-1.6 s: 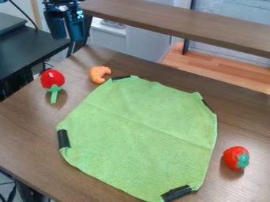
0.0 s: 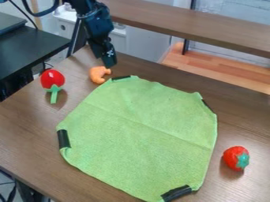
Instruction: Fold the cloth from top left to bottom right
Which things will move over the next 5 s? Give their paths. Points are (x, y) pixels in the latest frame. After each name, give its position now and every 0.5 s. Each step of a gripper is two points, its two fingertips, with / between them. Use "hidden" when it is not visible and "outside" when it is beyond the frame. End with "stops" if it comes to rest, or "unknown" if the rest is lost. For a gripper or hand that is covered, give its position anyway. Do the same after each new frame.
green cloth with black taped corners: (141, 135) (141, 135) (141, 135) (141, 135) (141, 135) (141, 135) (140, 134) (139, 134) (139, 135) (139, 140) (140, 146)
black robot gripper: (98, 57)/(110, 67) (105, 62)/(117, 73) (113, 66)/(125, 78) (120, 71)/(132, 84) (121, 74)/(132, 86) (120, 77)/(129, 87) (119, 80)/(126, 88) (119, 85)/(123, 89) (119, 89)/(124, 93) (121, 108)/(128, 112) (126, 132)/(133, 140)

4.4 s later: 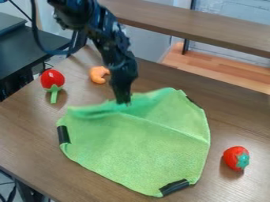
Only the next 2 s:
green cloth with black taped corners: (139, 139) (140, 145) (141, 148) (143, 153) (146, 160)
black robot gripper: (121, 101)/(127, 105) (125, 130)/(132, 137) (130, 141)/(138, 150) (142, 160)/(150, 174) (152, 183)/(160, 194)

